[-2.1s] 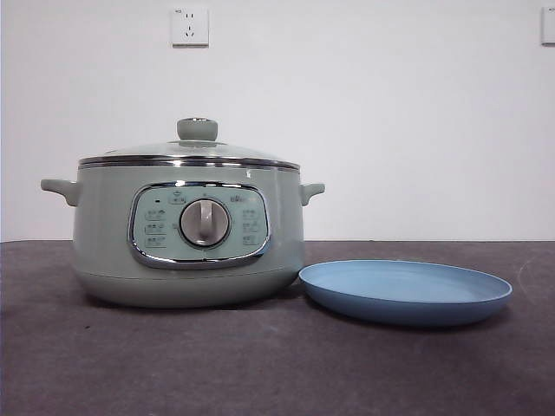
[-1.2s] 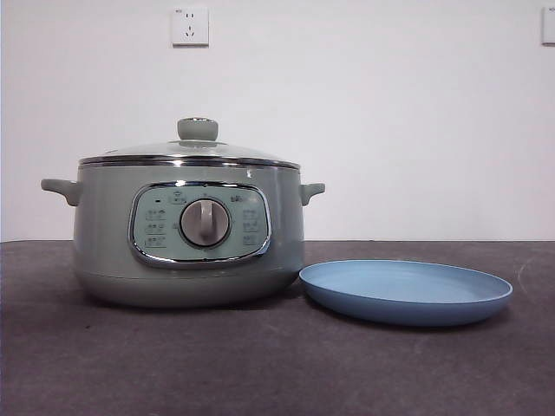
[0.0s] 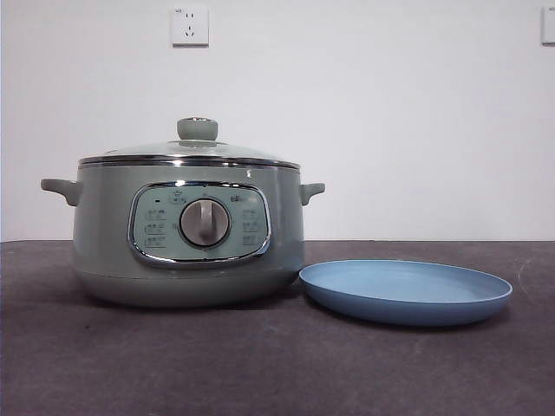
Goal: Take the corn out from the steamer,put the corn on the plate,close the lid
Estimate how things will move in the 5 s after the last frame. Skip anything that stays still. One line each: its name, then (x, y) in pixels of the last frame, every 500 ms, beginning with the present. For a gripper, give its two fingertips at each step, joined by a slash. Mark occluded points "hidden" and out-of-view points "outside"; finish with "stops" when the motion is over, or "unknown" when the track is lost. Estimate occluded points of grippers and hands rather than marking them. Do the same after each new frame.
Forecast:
glass steamer lid with knob: (190, 151) (190, 151) (190, 151) (190, 151) (190, 151) (190, 150) (179, 115) (143, 2) hidden hidden hidden
left gripper: outside outside (152, 75)/(205, 50) (168, 117)/(221, 100) (175, 142)/(229, 135) (185, 139)/(221, 137) (180, 132)/(218, 128) outside outside outside outside
right gripper: outside outside outside outside outside outside outside outside (314, 22)/(361, 54) (197, 73)/(269, 108) (158, 169)/(234, 174)

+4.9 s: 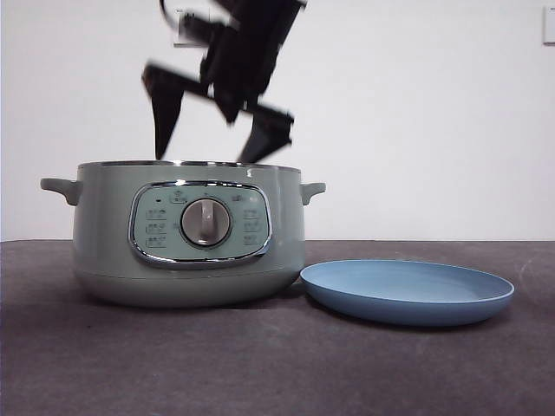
yellow corn cob: hidden hidden hidden hidden (239, 54) (362, 29) (410, 132) (413, 236) (410, 280) stops
right gripper: (159, 159)/(236, 166) (156, 207)/(227, 209) (149, 231)/(207, 235) (135, 224)/(178, 226) (211, 55)/(243, 47) (327, 38)/(367, 19) (372, 138)/(411, 120) (375, 231)/(410, 222) (374, 277)/(409, 267) (362, 250)/(417, 258) (377, 117)/(456, 141)

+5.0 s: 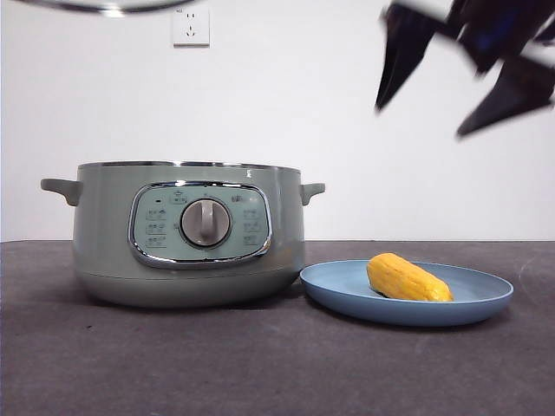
glass steamer lid with knob: (104, 0) (156, 60) (182, 118) (186, 140) (187, 147) (193, 150) stops
left gripper: outside (161, 49)/(204, 48) (178, 99)/(217, 98) (182, 125)/(220, 126) (182, 135)/(221, 136) (188, 138)/(226, 138) (192, 140)/(232, 140) (180, 116)/(228, 109) (161, 62)/(213, 42) outside outside

